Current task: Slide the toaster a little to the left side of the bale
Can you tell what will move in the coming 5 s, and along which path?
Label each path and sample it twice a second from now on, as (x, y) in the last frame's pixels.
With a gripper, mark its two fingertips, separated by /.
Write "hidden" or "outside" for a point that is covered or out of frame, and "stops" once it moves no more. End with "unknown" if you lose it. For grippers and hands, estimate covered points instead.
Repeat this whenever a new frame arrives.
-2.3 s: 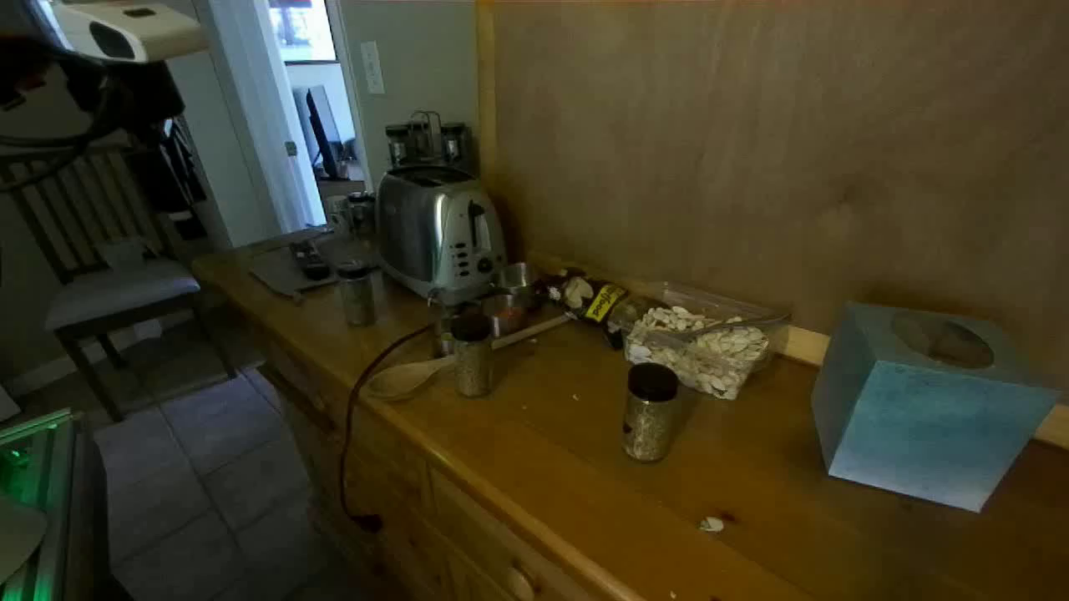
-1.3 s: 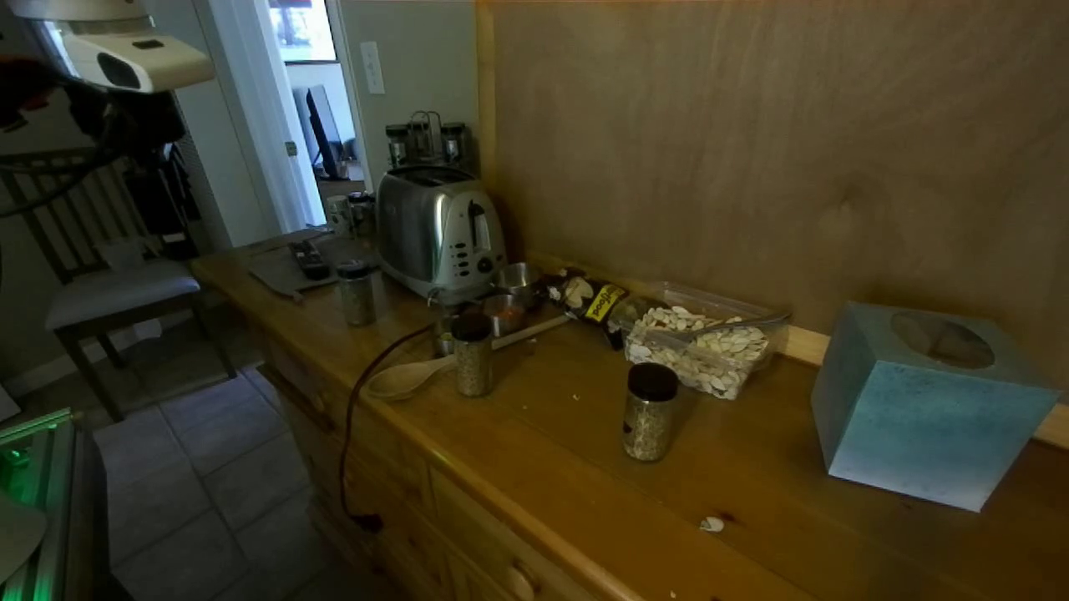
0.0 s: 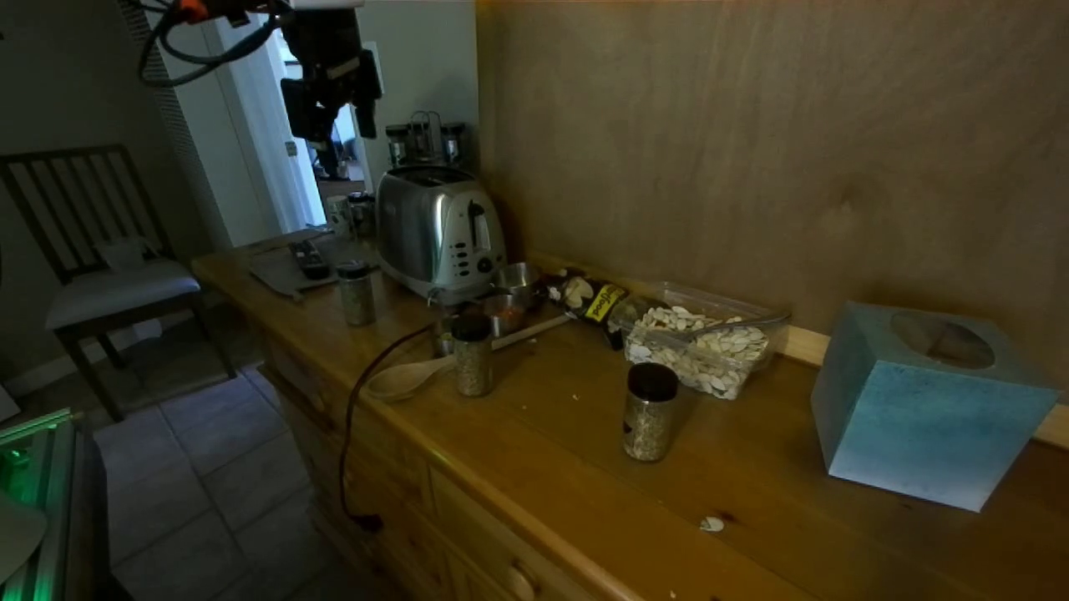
gripper: (333, 168)/(369, 141) (333, 165)/(382, 144) (333, 165)/(382, 143) (355, 157)/(401, 133) (400, 144)/(433, 120) (433, 150)/(457, 132) (458, 169)/(476, 152) (478, 186)/(491, 168) (485, 197)/(498, 180) (478, 201)/(488, 186) (470, 200)/(482, 185)

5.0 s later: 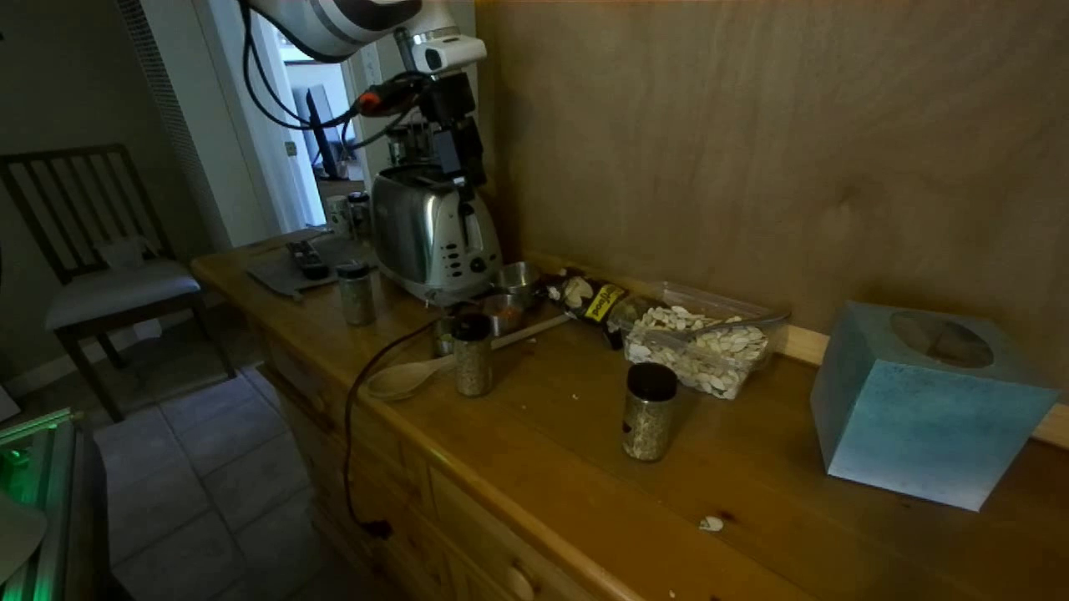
silver toaster: (434, 234) (431, 234) (426, 234) (423, 234) (418, 233) (411, 232) (408, 232) stops
black remote control: (307, 259) (306, 259) (303, 259) (301, 259) (299, 259) (297, 259) (293, 259) stops
flat grey sheet: (304, 267) (301, 267) (298, 267) (296, 267) (294, 267) (290, 267) (286, 267) stops
gripper: (470, 200)/(482, 185) (464, 198)/(477, 185) (457, 194)/(469, 183) (455, 195)/(468, 186) (449, 196)/(463, 187) (440, 196)/(455, 188) (432, 195)/(447, 189) (443, 198)/(457, 187) (442, 201)/(456, 190) stops

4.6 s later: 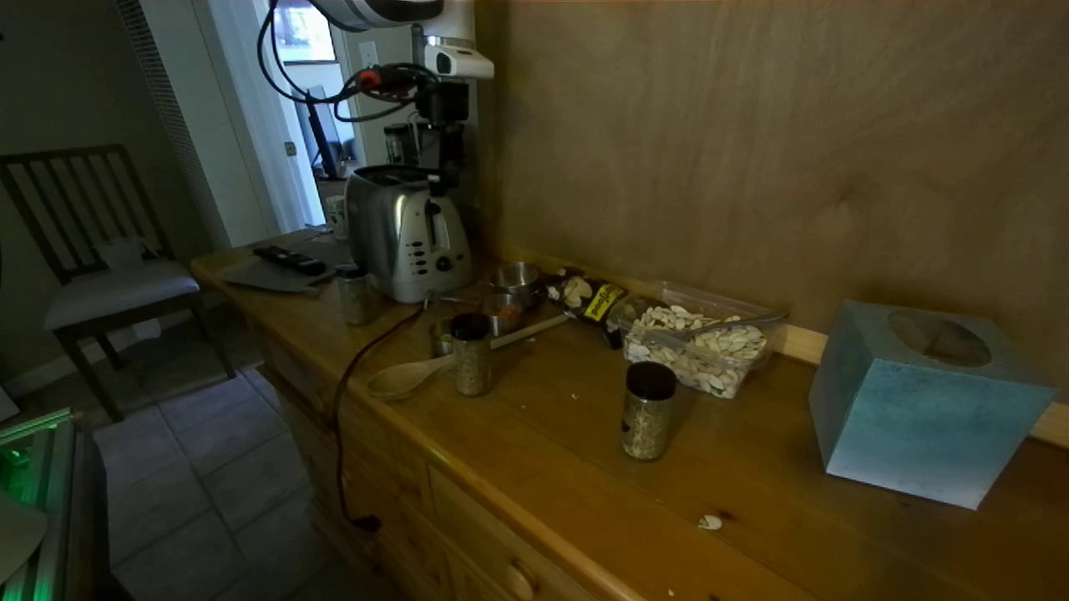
silver toaster: (406, 234) (400, 232) (396, 231) (393, 231) (389, 230) (384, 229) (378, 229) (370, 227) (363, 226) (355, 226) (350, 226)
black remote control: (289, 259) (284, 259) (283, 259) (282, 260) (281, 260) (277, 260) (271, 261) (261, 262) (250, 264) (239, 265) (232, 267)
flat grey sheet: (282, 267) (278, 267) (276, 268) (275, 268) (274, 269) (270, 269) (264, 269) (255, 271) (244, 273) (233, 275) (225, 277)
gripper: (438, 201)/(452, 190) (433, 200)/(446, 190) (432, 198)/(445, 189) (432, 198)/(444, 189) (425, 200)/(427, 193) (424, 199)/(421, 193) (420, 198)/(414, 193) (415, 197)/(407, 192) (410, 197)/(400, 192) (404, 196)/(393, 192) (400, 196)/(388, 194)

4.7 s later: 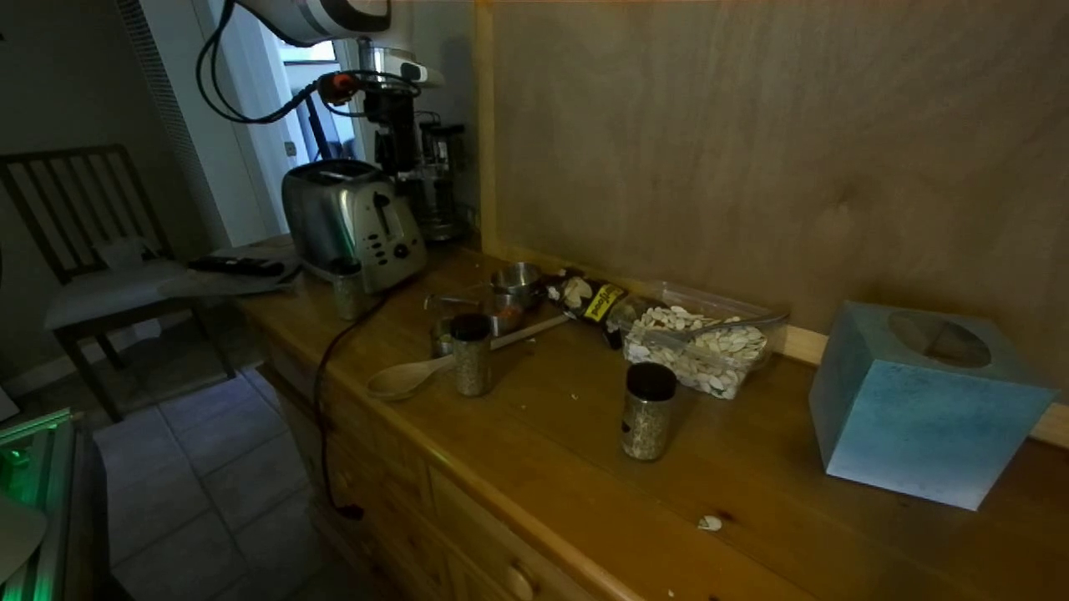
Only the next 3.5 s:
gripper: (403, 196)/(391, 193) (399, 197)/(386, 194) (400, 200)/(388, 197) (405, 198)/(395, 192) (404, 181)/(397, 175) (389, 149)/(386, 145) (330, 135)/(331, 132) (288, 142)/(276, 135)

